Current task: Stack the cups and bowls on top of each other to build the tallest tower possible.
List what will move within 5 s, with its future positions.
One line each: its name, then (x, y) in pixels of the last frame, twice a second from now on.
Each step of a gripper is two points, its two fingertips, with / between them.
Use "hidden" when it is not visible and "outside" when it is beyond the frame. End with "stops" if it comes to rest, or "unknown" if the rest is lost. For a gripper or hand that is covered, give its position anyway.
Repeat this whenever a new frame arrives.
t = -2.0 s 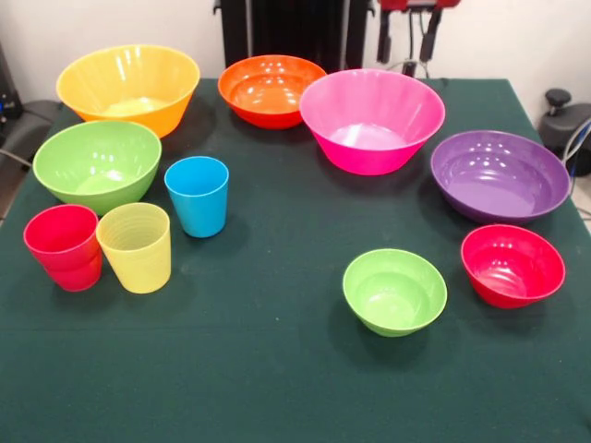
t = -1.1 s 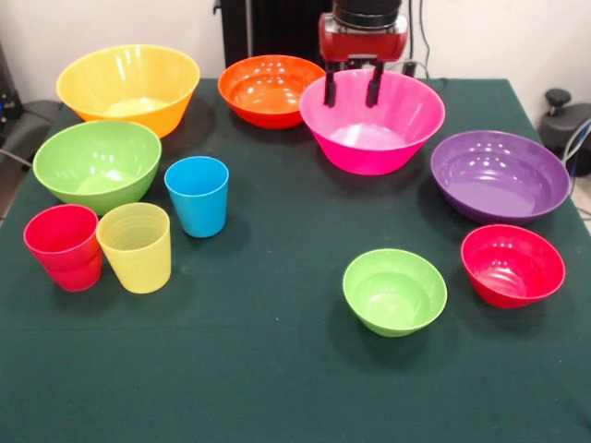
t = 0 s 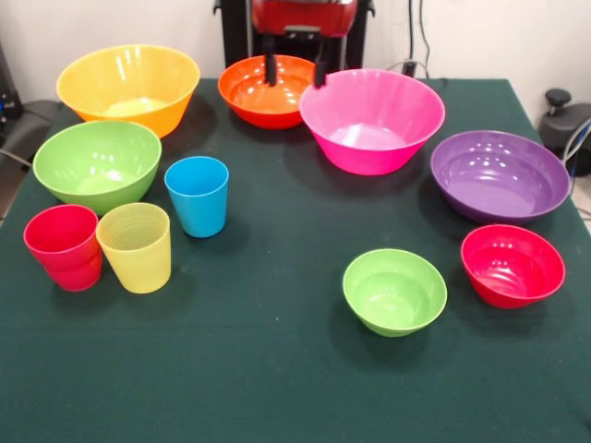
blue cup: (198, 196) (198, 196) (198, 196) (201, 198) (201, 198) (184, 196) (165, 197) (160, 197) (160, 197) (158, 198) (156, 194)
gripper: (317, 85)/(281, 83) (272, 135)/(236, 133) (267, 164)/(234, 164) (277, 177)/(245, 177) (281, 181)/(249, 182) (265, 181)/(232, 182) (238, 190)/(205, 190) (227, 196)/(193, 196) (218, 195)/(184, 195) (199, 191)/(165, 190) (187, 188)/(154, 187)

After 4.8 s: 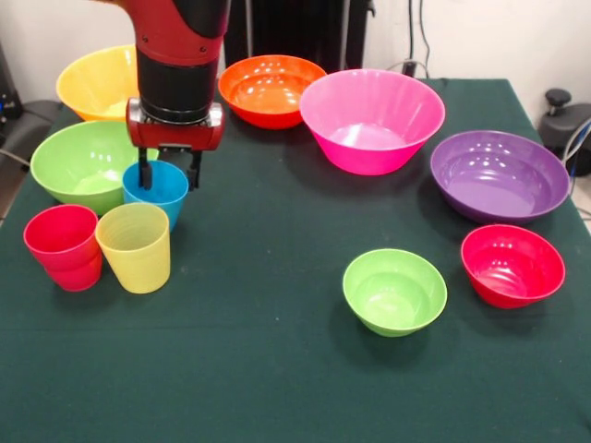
blue cup: (155, 198) (157, 188) (149, 183) (155, 182) (152, 179) (142, 181) (141, 186) (161, 175) (178, 167) (185, 168) (177, 172)
large green bowl: (95, 166) (78, 164) (68, 162) (68, 162) (67, 162) (61, 162) stops
gripper: (190, 188)/(156, 187) (188, 189)/(157, 189) (193, 191)/(162, 191) (203, 192)/(172, 193) (208, 188)/(177, 189) (173, 186)/(172, 186) (174, 190)/(174, 190) (192, 177)/(192, 177) (210, 166)/(210, 166) (218, 167)/(218, 167) (213, 177)/(213, 177)

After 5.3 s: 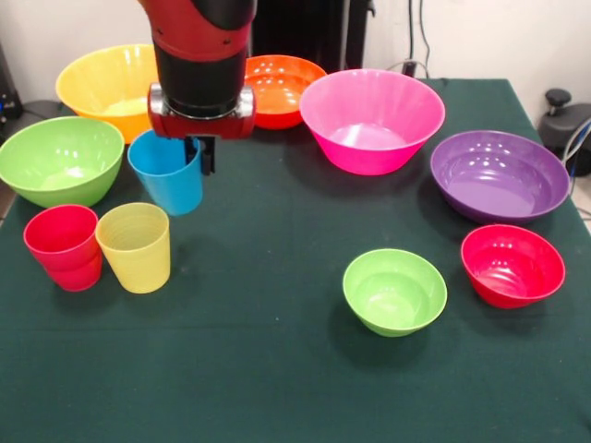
blue cup: (168, 171) (159, 136) (151, 124) (138, 126) (122, 135) (108, 156) (95, 180) (98, 186) (108, 187) (118, 189) (121, 190)
gripper: (202, 171)/(202, 171) (195, 136)/(195, 136) (189, 126)/(189, 126) (176, 130)/(176, 130) (161, 137)/(161, 137) (153, 163)/(153, 163) (138, 189)/(138, 189) (142, 193)/(142, 193) (157, 191)/(157, 191) (161, 194)/(161, 194) (163, 195)/(163, 195)

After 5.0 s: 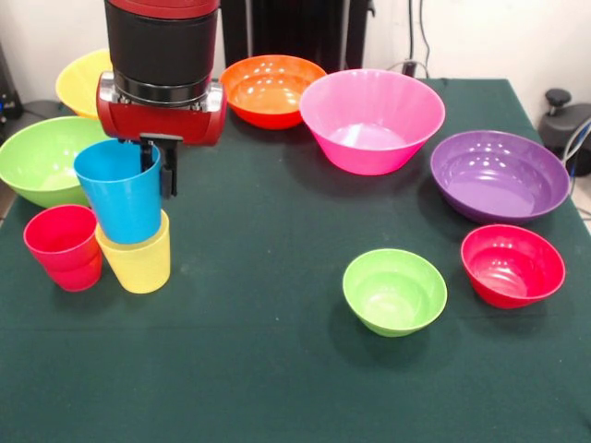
blue cup: (121, 190) (121, 190) (125, 187) (131, 182) (137, 179) (131, 182) (108, 182) (93, 182) (93, 183) stops
gripper: (163, 195)/(163, 195) (163, 195)/(163, 195) (163, 194)/(163, 194) (171, 187)/(171, 187) (176, 184)/(176, 184) (170, 187)/(170, 187) (148, 187)/(148, 187) (129, 189)/(129, 189) (132, 188)/(132, 188) stops

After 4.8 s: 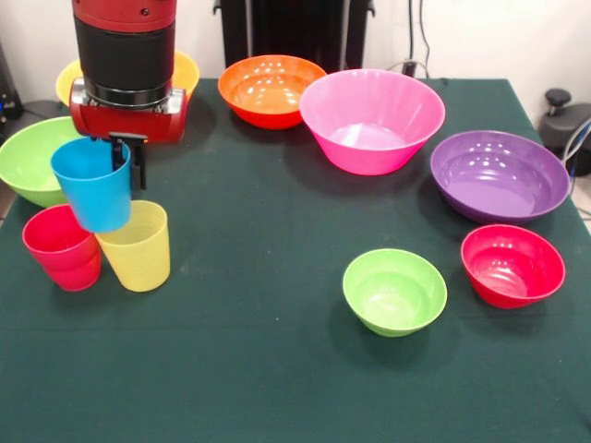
blue cup: (94, 184) (102, 186) (120, 195) (125, 196) (128, 197) (128, 197) (128, 197) (119, 201) (113, 204) (113, 204) (121, 208)
gripper: (134, 188)/(134, 188) (142, 192)/(142, 192) (160, 199)/(160, 199) (167, 201)/(167, 201) (167, 201)/(167, 201) (167, 201)/(167, 201) (167, 201)/(167, 201) (159, 205)/(159, 205) (153, 208)/(153, 208) (152, 207)/(152, 207) (160, 210)/(160, 210)

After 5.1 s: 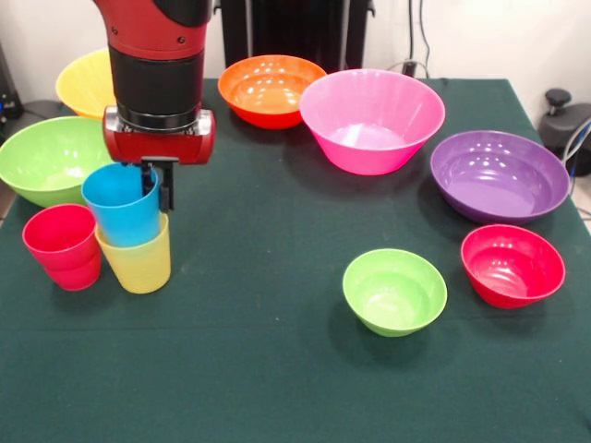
blue cup: (123, 209) (127, 217) (133, 240) (133, 240) (133, 240) (133, 240) (138, 238) (139, 233) (142, 234) (154, 234) (180, 220)
yellow cup: (136, 246) (136, 244) (134, 247) (134, 247) (134, 247) (134, 247) (139, 246) (141, 241) (143, 243) (155, 242) (181, 229)
gripper: (162, 210)/(162, 210) (174, 208)/(157, 208) (185, 208)/(147, 208) (185, 208)/(147, 208) (189, 218)/(152, 218) (198, 231)/(162, 232) (199, 232)/(167, 233) (176, 233)/(176, 233) (177, 233)/(177, 233) (193, 231)/(193, 231) (221, 217)/(221, 217)

